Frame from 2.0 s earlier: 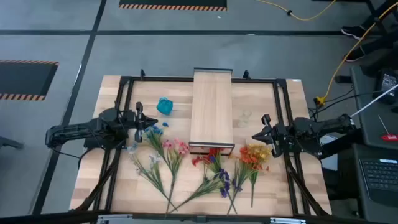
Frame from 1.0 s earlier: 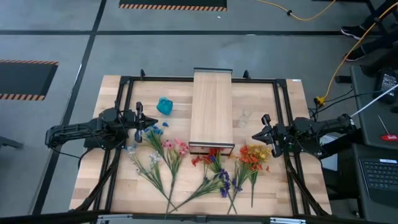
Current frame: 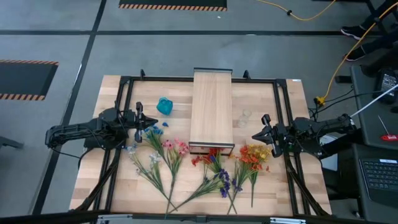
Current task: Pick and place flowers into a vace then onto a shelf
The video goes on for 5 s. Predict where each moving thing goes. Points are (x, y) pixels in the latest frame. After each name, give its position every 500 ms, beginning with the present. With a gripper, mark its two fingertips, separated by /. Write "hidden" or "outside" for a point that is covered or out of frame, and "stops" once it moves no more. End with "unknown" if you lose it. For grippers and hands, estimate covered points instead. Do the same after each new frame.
robot's left gripper: (158, 121)/(158, 122) (158, 121)/(158, 122) (158, 121)/(158, 122) (158, 121)/(158, 121) (158, 121)/(158, 121) (158, 120)/(158, 121) (157, 114)/(157, 114) (159, 111)/(159, 111) (167, 108)/(167, 108) (163, 114)/(163, 114) (164, 129)/(164, 129)
robot's right gripper: (253, 138)/(253, 137) (253, 138)/(253, 137) (253, 138)/(253, 137) (253, 138)/(253, 137) (253, 138)/(253, 137) (253, 138)/(253, 137) (251, 134)/(251, 133) (253, 126)/(253, 125) (251, 120)/(251, 120) (244, 121)/(244, 120) (242, 121)/(242, 120)

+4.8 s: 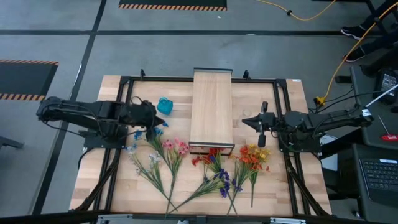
pink flower bunch: (174, 163) (174, 163) (174, 163) (174, 163) (174, 163) (174, 163) (175, 163) (175, 163) (177, 164) (181, 165) (189, 166)
white flower bunch: (150, 174) (150, 174) (150, 174) (150, 174) (150, 174) (150, 174) (150, 174) (149, 174) (142, 173) (136, 172) (136, 172)
robot's left gripper: (164, 122)/(164, 122) (164, 137)/(164, 137) (170, 153)/(170, 153) (172, 158)/(172, 158) (173, 158)/(175, 163) (173, 164)/(177, 170) (174, 165)/(178, 171) (175, 168)/(177, 170) (174, 166)/(174, 167) (178, 171)/(178, 171) (185, 169)/(185, 169)

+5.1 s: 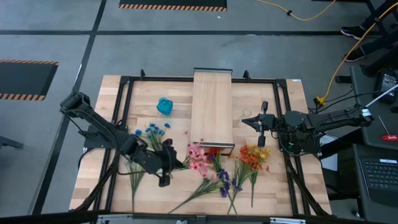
pink flower bunch: (188, 162) (175, 138) (159, 103) (155, 79) (157, 77) (164, 75) (169, 74) (165, 76) (166, 80) (168, 82) (172, 83)
robot's left gripper: (184, 166)/(184, 166) (176, 141)/(176, 141) (164, 106)/(164, 106) (159, 85)/(159, 85) (159, 82)/(159, 82) (164, 81)/(164, 81) (168, 81)/(168, 81) (167, 83)/(167, 83) (167, 88)/(167, 88) (167, 89)/(167, 90) (167, 90)/(168, 91)

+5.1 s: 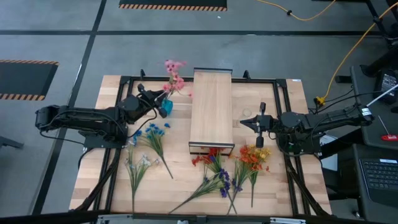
robot's left gripper: (167, 90)/(168, 91) (166, 89)/(168, 91) (162, 91)/(164, 94) (165, 105)/(167, 108) (169, 115)/(171, 119) (172, 123)/(173, 126) (162, 138)/(164, 141) (146, 155)/(149, 157) (138, 167)/(141, 169) (134, 178)/(140, 180) (131, 183)/(138, 185)

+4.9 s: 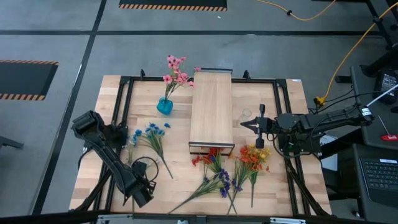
white flower bunch: (136, 172) (136, 172) (136, 172) (138, 171) (147, 166) (160, 155) (162, 144) (159, 132) (156, 138) (152, 140) (153, 133)
blue flower bunch: (155, 142) (155, 142) (155, 142) (155, 142) (158, 141) (168, 138) (174, 139) (178, 137) (179, 136) (178, 137) (175, 137)
robot's left gripper: (133, 182)/(140, 184) (132, 184)/(139, 187) (131, 184)/(138, 186) (135, 185)/(137, 186) (140, 185)/(141, 185) (154, 170)/(154, 170) (150, 156)/(150, 156) (149, 143)/(149, 144) (143, 154)/(143, 154) (140, 154)/(140, 154) (145, 144)/(145, 144)

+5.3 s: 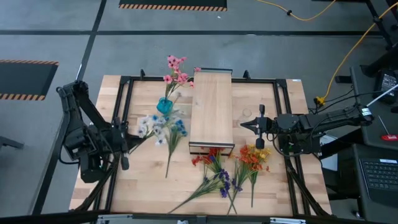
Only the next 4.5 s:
white flower bunch: (153, 128) (156, 118) (159, 115) (167, 129) (167, 120) (162, 106) (164, 94) (167, 89) (169, 86) (172, 84)
robot's left gripper: (146, 138)/(146, 138) (148, 129)/(149, 129) (150, 128)/(150, 128) (159, 141)/(159, 141) (165, 134)/(165, 134) (162, 113)/(162, 113) (162, 100)/(162, 100) (164, 95)/(164, 95) (165, 91)/(165, 92) (168, 93)/(168, 93)

